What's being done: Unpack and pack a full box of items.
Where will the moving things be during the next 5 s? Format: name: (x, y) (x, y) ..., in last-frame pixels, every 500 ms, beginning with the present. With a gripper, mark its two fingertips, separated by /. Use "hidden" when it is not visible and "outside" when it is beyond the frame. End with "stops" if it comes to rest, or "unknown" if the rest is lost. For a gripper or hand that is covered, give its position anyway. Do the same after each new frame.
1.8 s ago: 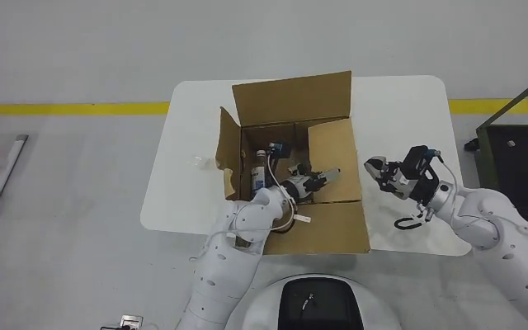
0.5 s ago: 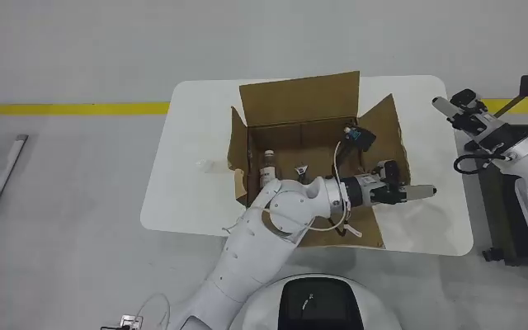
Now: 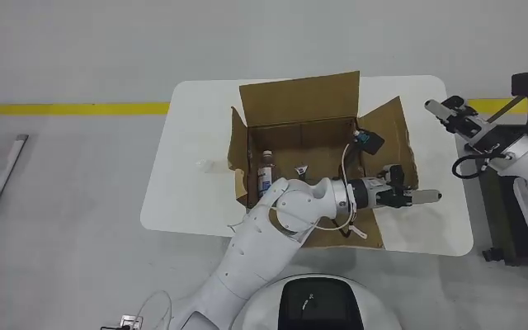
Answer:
robot's left gripper: (402, 175)/(444, 199) (403, 179)/(445, 203) (345, 139)/(388, 157) (274, 139)/(320, 153) (237, 148)/(284, 159) (231, 145)/(280, 156) (278, 140)/(327, 166) (271, 150)/(318, 172) (268, 151)/(315, 172) (255, 165)/(302, 182) (256, 166)/(302, 182)
robot's right gripper: (428, 104)/(445, 106) (395, 127)/(404, 130) (400, 132)/(400, 132) (402, 137)/(402, 137) (403, 139)/(403, 139) (402, 137)/(403, 137) (429, 98)/(456, 90) (440, 86)/(455, 79) (444, 85)/(445, 85) stops

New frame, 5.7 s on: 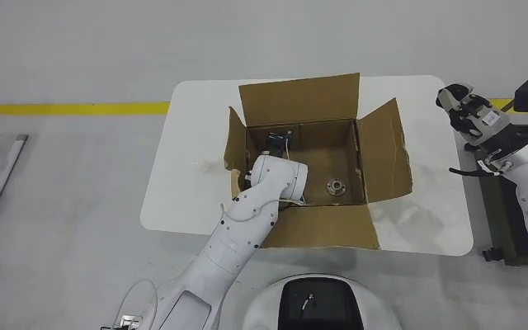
brown cardboard box: (309, 163) (309, 163) (309, 163) (309, 163) (309, 163) (309, 163) (309, 163) (311, 163) (318, 161) (328, 158) (331, 156)
clear plastic bottle: (264, 178) (264, 178) (265, 178) (267, 178) hidden hidden hidden (284, 144) (280, 136) (233, 97) (222, 120)
green-handled adjustable wrench: hidden hidden hidden hidden hidden hidden hidden (302, 186) (306, 186) (315, 181) (318, 180)
round metal flange: (336, 187) (336, 187) (336, 187) (336, 187) (336, 187) (336, 187) (336, 187) (338, 186) (342, 184) (351, 181) (354, 181)
robot's left gripper: (251, 174)/(297, 185) (253, 176)/(297, 187) (252, 178)/(296, 189) (254, 180)/(288, 189) (264, 175)/(283, 179) (268, 156)/(290, 160) (268, 146)/(291, 152) (268, 146)/(291, 152) (265, 134)/(289, 140) (218, 100)/(247, 105) (188, 129)/(214, 134)
robot's right gripper: (441, 89)/(441, 89) (443, 89)/(444, 89) (444, 89)/(445, 89) (445, 89)/(446, 89) (449, 82)/(450, 82) (418, 119)/(429, 105) (392, 145)/(406, 133) (396, 137)/(396, 137) (404, 131)/(404, 131) (417, 126)/(417, 126) (428, 128)/(428, 128)

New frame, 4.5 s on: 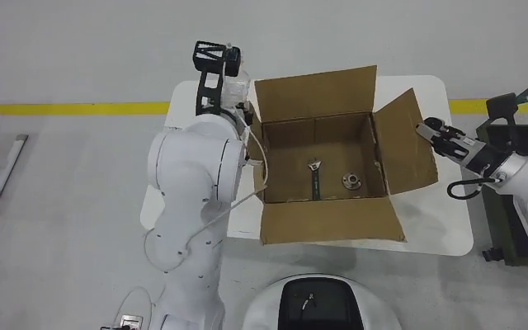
clear plastic bottle: (233, 97) (222, 120) (211, 143) (205, 174) (207, 196) (210, 199) (213, 200) stops
robot's left gripper: (218, 100)/(247, 105) (188, 129)/(214, 134) (188, 129)/(214, 135) (190, 179)/(212, 184) (192, 197)/(213, 200) (196, 200)/(215, 204) (197, 201)/(219, 205) (182, 191)/(229, 197) (179, 174)/(230, 176) (173, 168)/(226, 170) (173, 168)/(226, 170)
robot's right gripper: (417, 126)/(417, 126) (428, 128)/(428, 128) (425, 125)/(425, 125) (427, 124)/(427, 124) (430, 125)/(430, 125) (428, 126)/(430, 125) (424, 128)/(434, 124) (444, 109)/(466, 95) (384, 106)/(392, 94) (365, 113)/(365, 112) (401, 131)/(401, 131)

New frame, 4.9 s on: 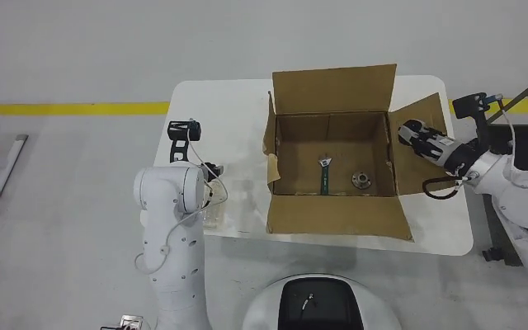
robot's right gripper: (399, 129)/(400, 129) (381, 95)/(381, 95) (334, 141)/(334, 141) (335, 140)/(336, 140) (348, 139)/(348, 138) (347, 139)/(348, 139) (344, 151)/(344, 151) (337, 161)/(338, 161) (337, 168)/(337, 168) (321, 170)/(341, 166) (318, 176)/(342, 171)

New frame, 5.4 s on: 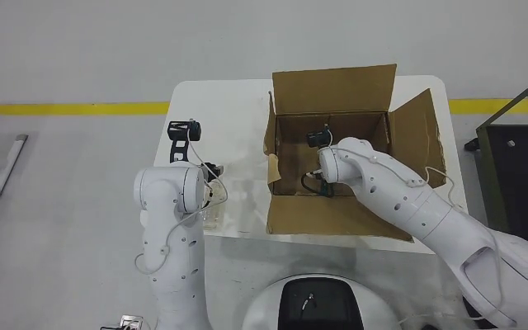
green-handled adjustable wrench: (325, 178) (325, 178) (325, 178) (325, 178) (325, 178) (325, 175) (326, 167) (328, 154) (334, 126) (344, 97) (354, 99)
robot's right gripper: (318, 178)/(340, 174) (316, 178)/(338, 174) (319, 180)/(339, 177) (317, 179)/(336, 175) (321, 181)/(333, 178) (323, 176)/(328, 175) (322, 164)/(325, 163) (329, 150)/(332, 149) (328, 124)/(331, 123) (342, 99)/(345, 98) (340, 102)/(343, 101)

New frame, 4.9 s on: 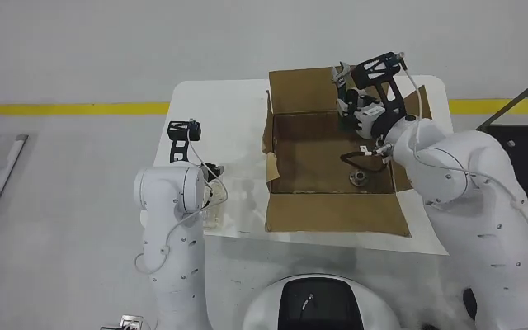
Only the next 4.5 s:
green-handled adjustable wrench: (344, 96) (395, 111) (447, 126) (483, 158) (454, 190) (431, 216) (428, 214) stops
robot's right gripper: (340, 102)/(343, 101) (362, 90)/(365, 89) (467, 85)/(472, 85) (480, 160)/(484, 160) (451, 216)/(454, 216) (426, 216)/(430, 216) (414, 210)/(439, 210) (511, 128)/(511, 128) (403, 86)/(404, 85) (363, 144)/(363, 143)

